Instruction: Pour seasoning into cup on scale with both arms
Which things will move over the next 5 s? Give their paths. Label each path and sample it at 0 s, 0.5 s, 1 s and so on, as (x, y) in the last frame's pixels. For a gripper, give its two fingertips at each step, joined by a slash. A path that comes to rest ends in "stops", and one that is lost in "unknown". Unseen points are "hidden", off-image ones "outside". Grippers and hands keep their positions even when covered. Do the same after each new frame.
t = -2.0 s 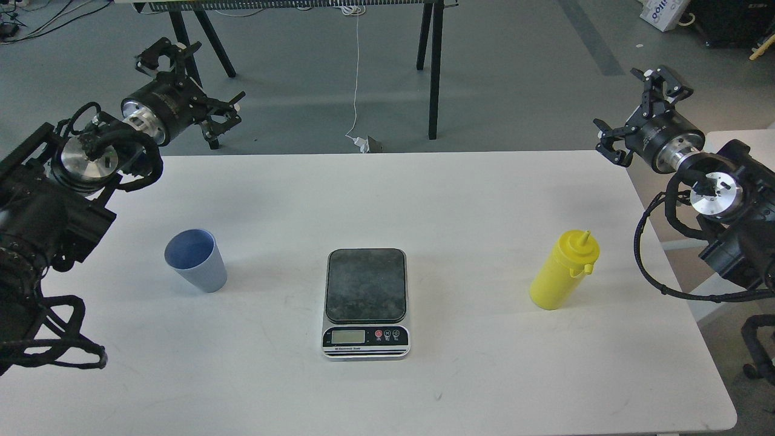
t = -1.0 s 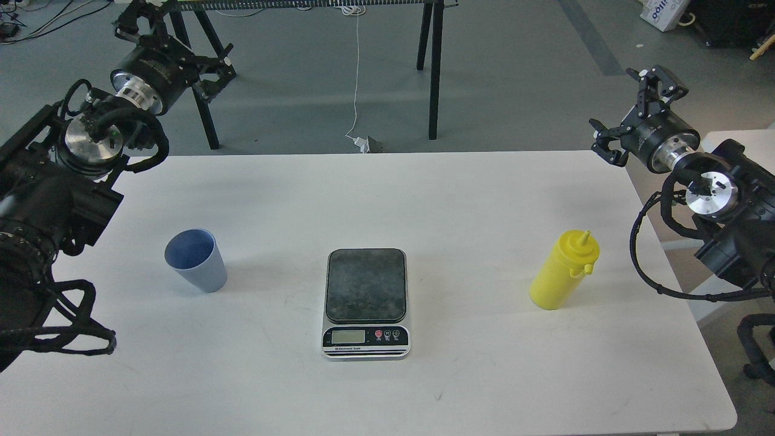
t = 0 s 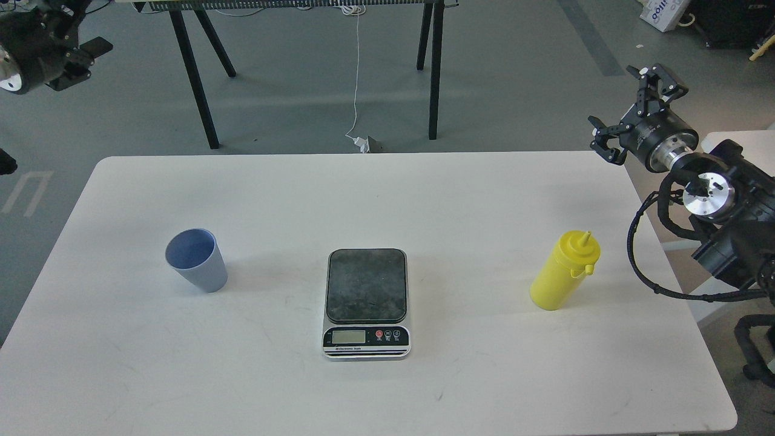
robot's left gripper: outside/(108, 41) (260, 126)/(231, 149) (227, 105)/(200, 132) (202, 96)/(172, 122) (225, 141)/(182, 139) (243, 204)/(211, 170) (220, 237)/(196, 196) (208, 241)/(183, 201) (208, 246)/(183, 207) (186, 252)/(163, 216) (196, 257)/(176, 224)
robot's right gripper: (634, 69)/(597, 114) (634, 84)/(598, 128) (635, 94)/(600, 137) (638, 94)/(602, 137) (638, 94)/(603, 138) (638, 102)/(603, 145) (638, 109)/(604, 151) (639, 112)/(604, 154) (640, 114)/(606, 156) (640, 118)/(606, 159) (640, 124)/(606, 165)

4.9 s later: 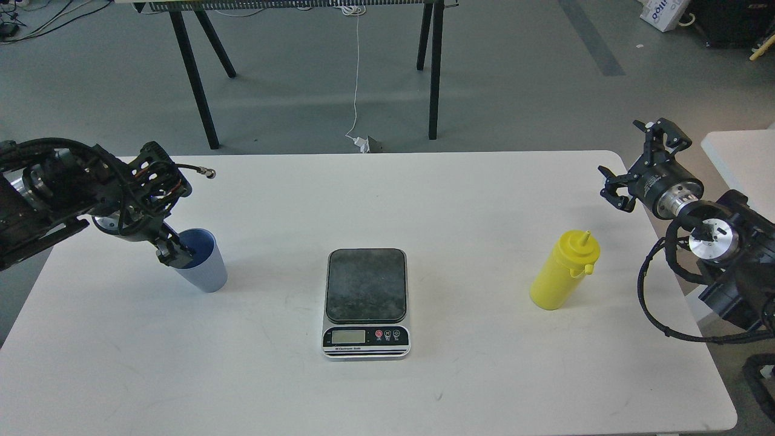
blue plastic cup: (196, 260) (196, 260) (196, 260) (196, 260) (197, 258) (199, 253) (199, 246) (202, 227) (251, 196) (335, 204) (366, 220)
robot's left gripper: (192, 257)/(171, 222) (201, 252)/(184, 224) (202, 249)/(189, 228) (199, 245)/(192, 233) (200, 242)/(198, 238) (193, 243)/(193, 242) (195, 229)/(194, 228) (195, 223)/(195, 222) (236, 181)/(236, 180) (350, 185)/(350, 184) (371, 202)/(371, 201)
robot's right gripper: (640, 123)/(606, 164) (640, 126)/(607, 167) (647, 128)/(613, 169) (646, 129)/(612, 169) (647, 131)/(613, 171) (644, 133)/(611, 173) (644, 133)/(611, 173) (643, 136)/(609, 176) (642, 135)/(609, 175) (652, 137)/(618, 177) (652, 145)/(619, 185)

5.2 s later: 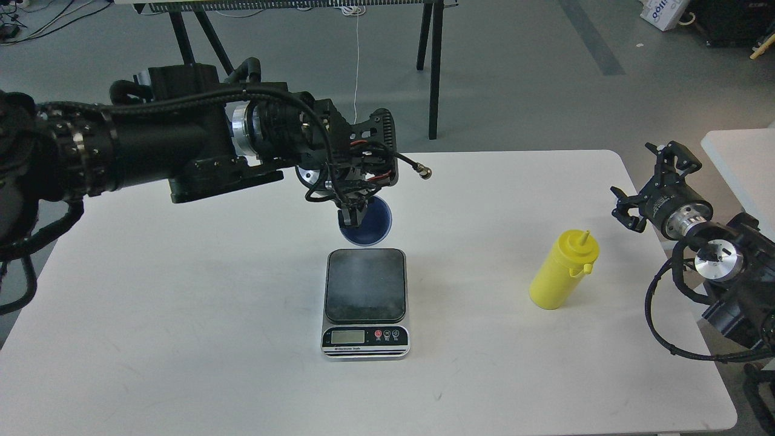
blue plastic cup: (364, 220) (372, 255) (372, 266) (366, 271) (372, 276) (372, 264) stops
robot's left gripper: (365, 208)/(365, 207) (377, 238)/(377, 236) (376, 249)/(376, 247) (370, 257)/(370, 255) (375, 266)/(375, 255) (363, 235)/(359, 200) (371, 144)/(351, 108) outside outside outside/(50, 44) outside/(64, 54)
robot's right gripper: (653, 146)/(619, 185) (659, 149)/(626, 188) (660, 148)/(626, 187) (661, 149)/(627, 188) (660, 154)/(627, 193) (660, 155)/(627, 193) (659, 152)/(626, 191) (659, 151)/(625, 190) (646, 142)/(613, 181) (712, 74)/(658, 112) (771, 124)/(710, 128)

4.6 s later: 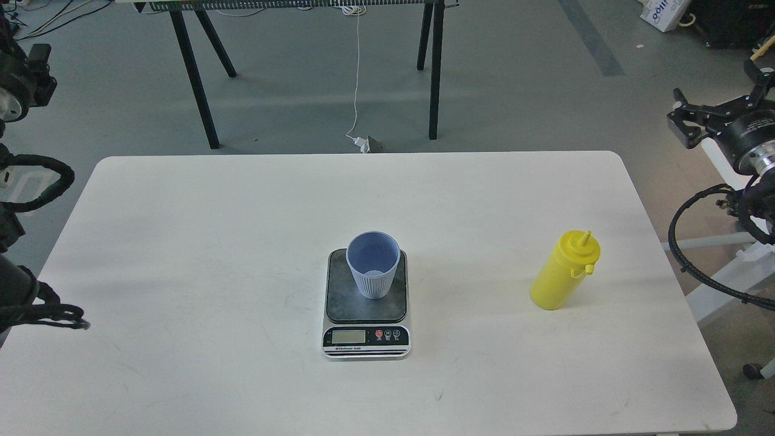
yellow squeeze bottle: (564, 270) (564, 270) (564, 270) (564, 270) (564, 270) (564, 268) (562, 264) (563, 207) (519, 87) (417, 69) (376, 126)
robot's left gripper: outside/(45, 43) (43, 3)/(76, 57) (45, 3)/(78, 57) (44, 28)/(75, 79) (47, 36)/(77, 86) (46, 51)/(75, 100) (43, 69)/(71, 117) (47, 75)/(74, 122) (50, 75)/(80, 122) (42, 71)/(77, 117) (72, 84)/(102, 129)
robot's right gripper: (752, 62)/(685, 87) (736, 200)/(681, 204) (651, 314)/(605, 328) (608, 290)/(565, 311) (614, 274)/(570, 295) (602, 259)/(558, 280) (573, 255)/(532, 277) (549, 249)/(549, 249) (532, 23)/(531, 24) (393, 66)/(393, 66) (371, 118)/(372, 118)

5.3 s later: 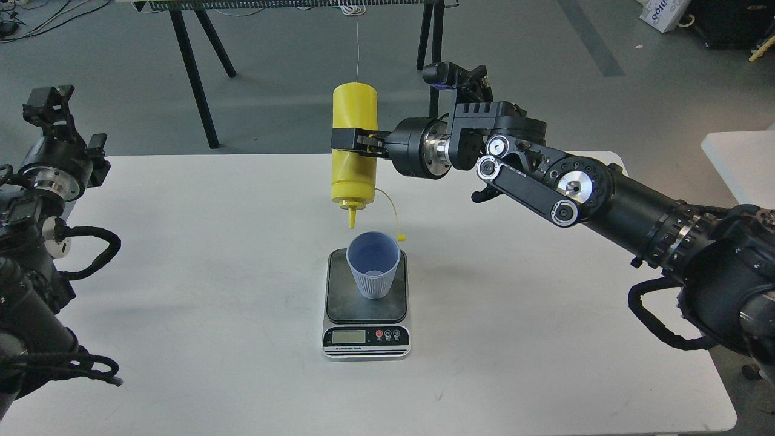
yellow squeeze bottle: (354, 148) (359, 154) (368, 151) (435, 23) (622, 126) (614, 232) (608, 260) stops
robot's left gripper: (72, 89)/(102, 133) (72, 93)/(102, 137) (76, 95)/(106, 139) (92, 94)/(117, 139) (90, 88)/(116, 132) (94, 86)/(120, 131) (94, 79)/(121, 124) (95, 80)/(121, 125) (95, 81)/(121, 126) (77, 23)/(94, 74) outside
robot's right gripper: (344, 142)/(344, 142) (343, 157)/(344, 157) (355, 154)/(356, 154) outside/(427, 1) (613, 115)/(611, 115) (606, 222)/(602, 223) (615, 251)/(584, 259) (632, 259)/(585, 274) (681, 305)/(630, 325) (716, 114)/(651, 147) (675, 94)/(616, 126)

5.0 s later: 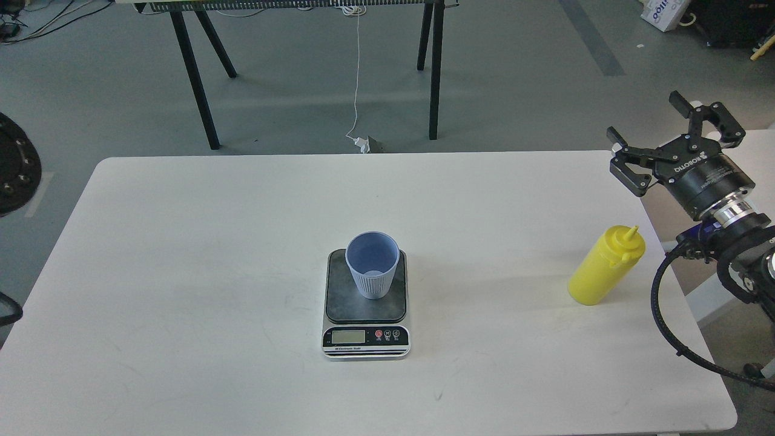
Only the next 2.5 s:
robot's right gripper: (675, 94)/(616, 126) (675, 111)/(618, 143) (667, 123)/(611, 154) (672, 122)/(615, 153) (678, 120)/(621, 151) (679, 119)/(621, 149)

